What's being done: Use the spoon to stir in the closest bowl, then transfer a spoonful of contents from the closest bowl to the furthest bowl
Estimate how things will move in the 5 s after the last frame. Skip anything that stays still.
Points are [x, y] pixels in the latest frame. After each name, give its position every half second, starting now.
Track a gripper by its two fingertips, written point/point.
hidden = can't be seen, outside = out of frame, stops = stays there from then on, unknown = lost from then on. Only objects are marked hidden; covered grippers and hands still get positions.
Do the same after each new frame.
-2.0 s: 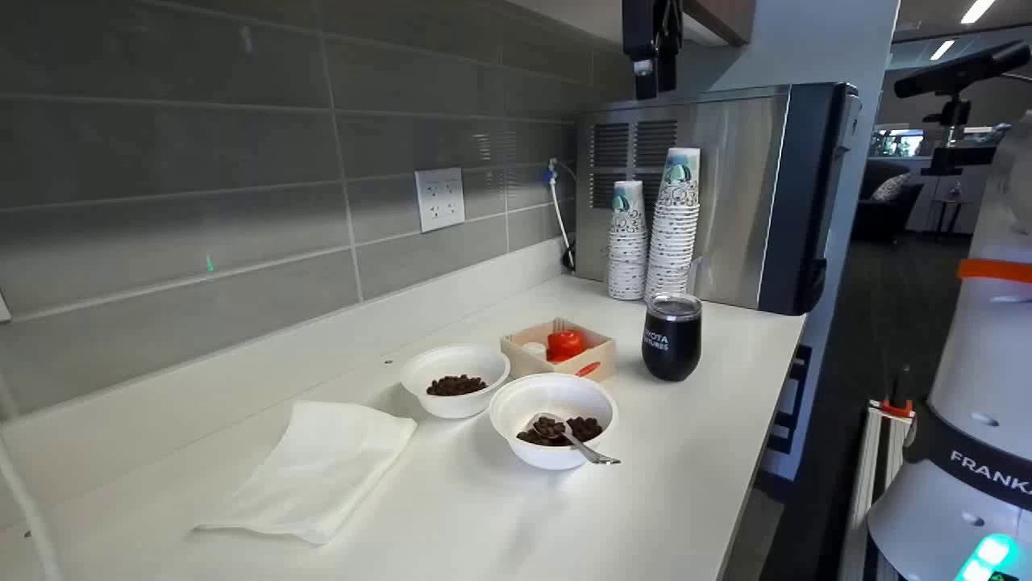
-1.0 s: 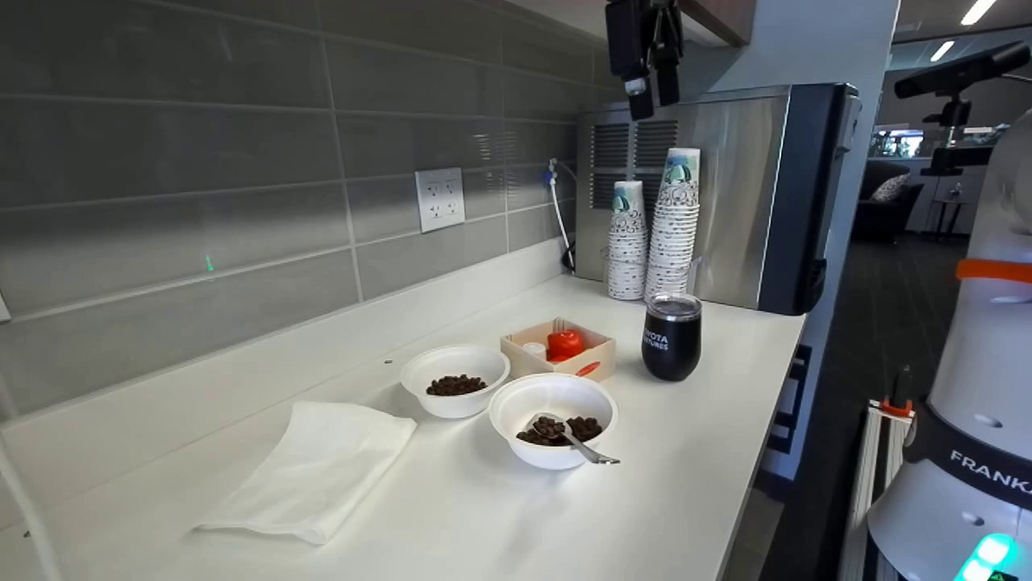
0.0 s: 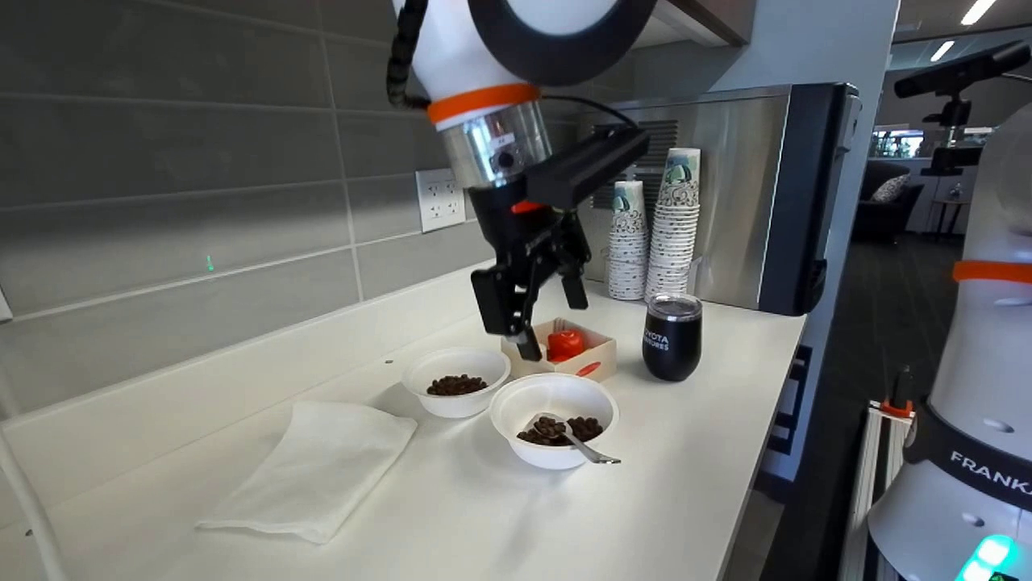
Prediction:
metal spoon: [572, 439] [572, 439] [572, 439] [572, 437] [571, 436] [567, 420] [558, 388] [546, 373] [561, 383] [582, 393] [583, 407]
gripper: [576, 310]/[534, 356] [584, 383]/[539, 449] [627, 403]/[589, 478] [638, 425]/[606, 497] [628, 450]/[616, 477] [624, 454]/[622, 458] [617, 432]/[615, 436] [593, 380]/[591, 383] [617, 396]/[615, 398] [649, 407]/[647, 409] [644, 410]/[641, 411]

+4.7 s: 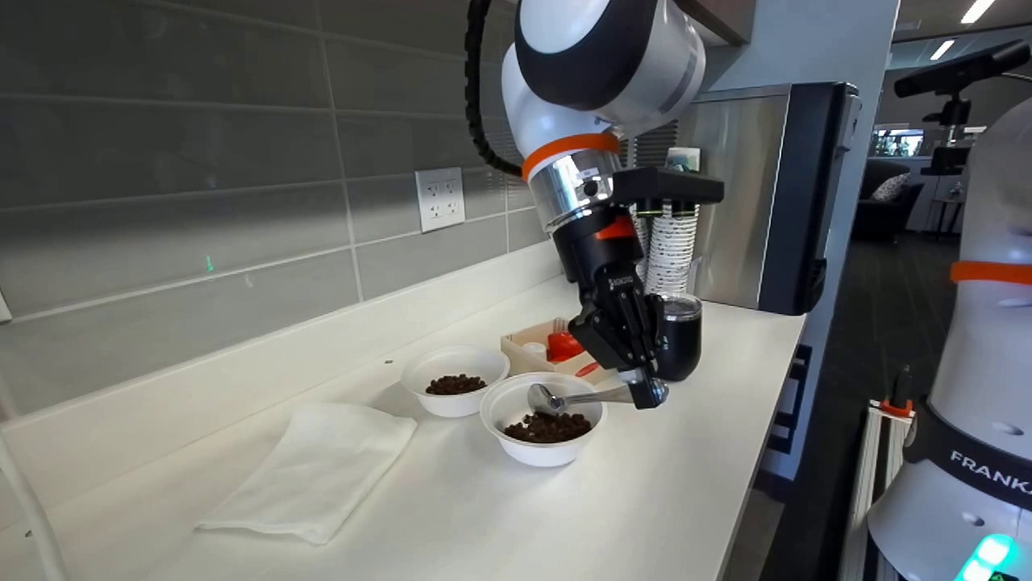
metal spoon: [590, 397] [577, 417] [608, 415] [643, 412] [646, 398] [612, 403] [611, 416] [659, 410] [668, 403] [615, 412] [625, 424]
white bowl of coffee beans: [543, 420] [542, 418] [560, 422] [579, 426] [588, 424] [580, 422] [571, 430] [586, 441] [606, 442] [584, 441] [566, 449]
gripper: [651, 405]/[649, 406] [635, 425]/[633, 426] [649, 430]/[646, 431] [705, 405]/[703, 407] [712, 390]/[710, 392] [664, 399]/[662, 401] [668, 409]/[666, 410] [738, 390]/[737, 392] [734, 383]/[733, 386] [673, 401]/[671, 403] [679, 404]/[678, 406]

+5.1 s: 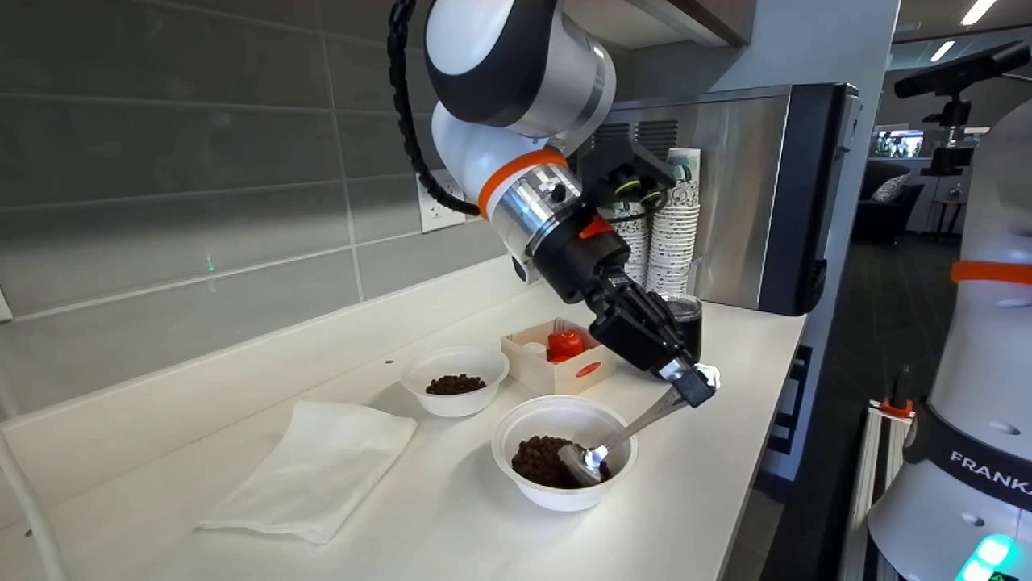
metal spoon: [632, 428] [626, 410] [619, 393] [609, 383] [581, 402] [586, 404] [614, 394] [640, 387] [646, 387] [640, 384] hidden
white bowl of coffee beans: [563, 452] [581, 434] [598, 416] [604, 403] [561, 408] [554, 407] [572, 401] [582, 399] [589, 399] stops
gripper: [702, 398]/[701, 400] [754, 367]/[753, 369] [728, 354]/[727, 357] [659, 378]/[658, 382] [623, 401]/[622, 404] [644, 402]/[643, 405] [669, 394]/[669, 398] [700, 378]/[699, 382] [706, 381]/[706, 385] [697, 373]/[697, 377] [695, 365]/[696, 369]

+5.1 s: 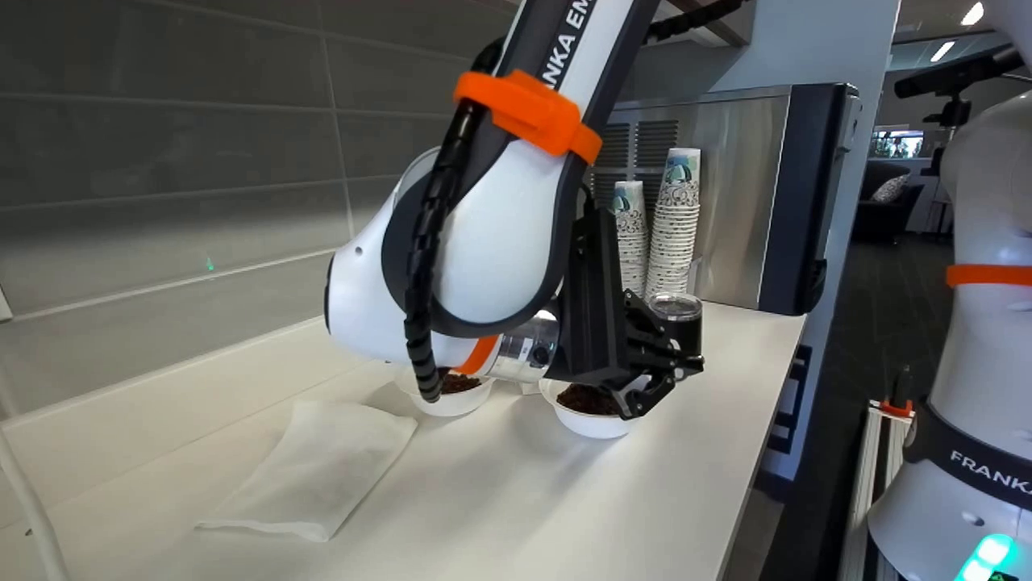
gripper: [694, 364]/[695, 368] [680, 361]/[681, 365] [663, 354]/[664, 359] [616, 331]/[617, 336] [561, 326]/[561, 330] [521, 355]/[521, 359] [493, 368]/[493, 372] [503, 375]/[502, 379] [522, 386]/[521, 390] [511, 390]/[509, 393] [528, 384]/[526, 388]

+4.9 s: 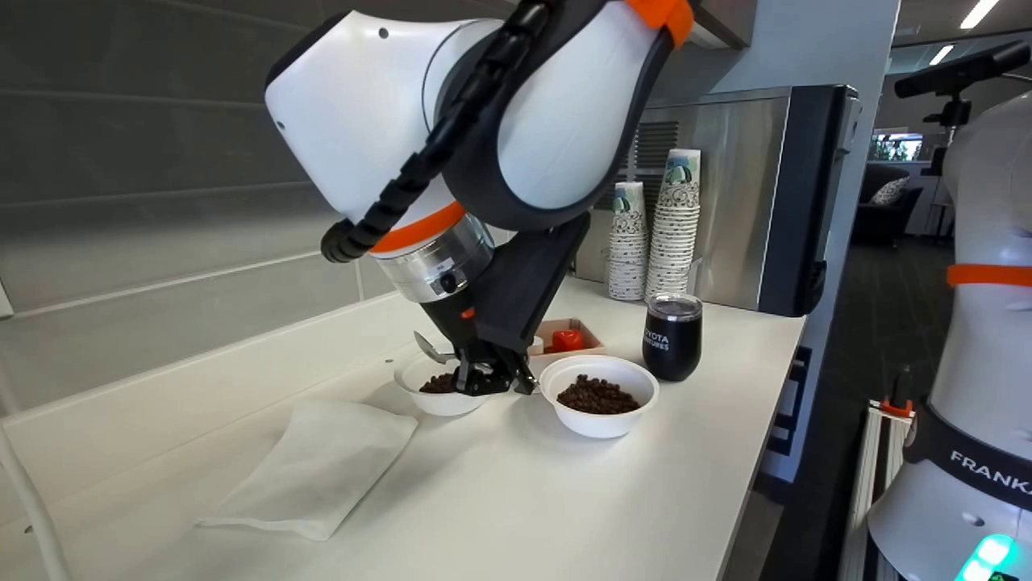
metal spoon: [469, 361] [549, 350] [615, 349] [646, 367] [639, 395] [624, 404] stops
gripper: [525, 386]/[524, 389] [586, 368]/[585, 371] [697, 349]/[696, 354] [708, 369]/[708, 374] [698, 402]/[698, 406] [678, 407]/[678, 412] [657, 384]/[651, 429] [613, 348]/[587, 412] [582, 292]/[546, 331] [579, 301]/[549, 330] [589, 316]/[565, 337]

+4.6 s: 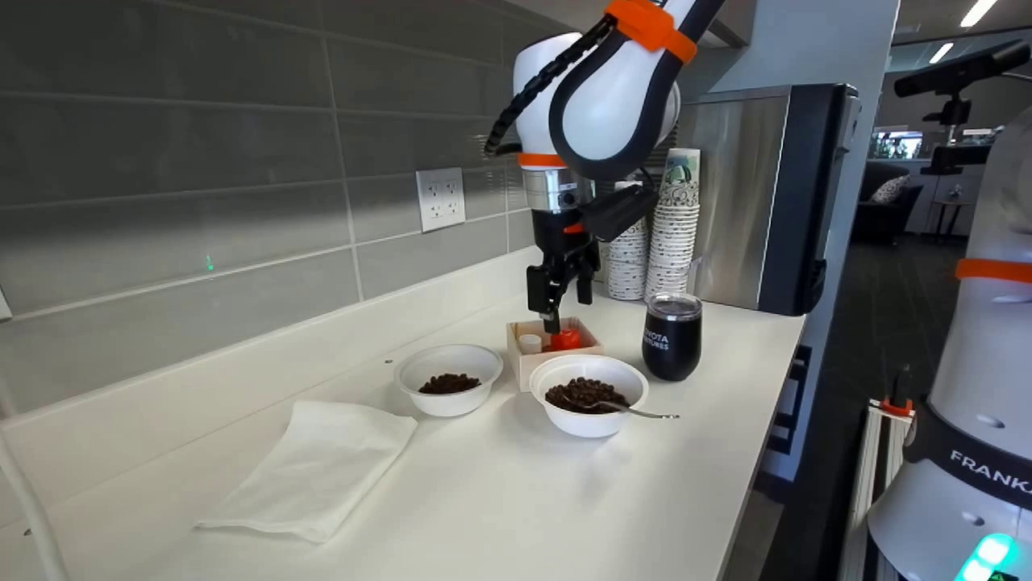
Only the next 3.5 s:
red toy tomato: [566, 341] [566, 341] [566, 341] [566, 341] [566, 341] [555, 336] [536, 329] [521, 323]
gripper: [582, 304]/[553, 332] [588, 320]/[568, 338] [585, 321]/[568, 334] [576, 323]/[560, 335] [573, 336]/[558, 348] [565, 337]/[558, 344] [549, 316]/[541, 323] [517, 324]/[509, 332]

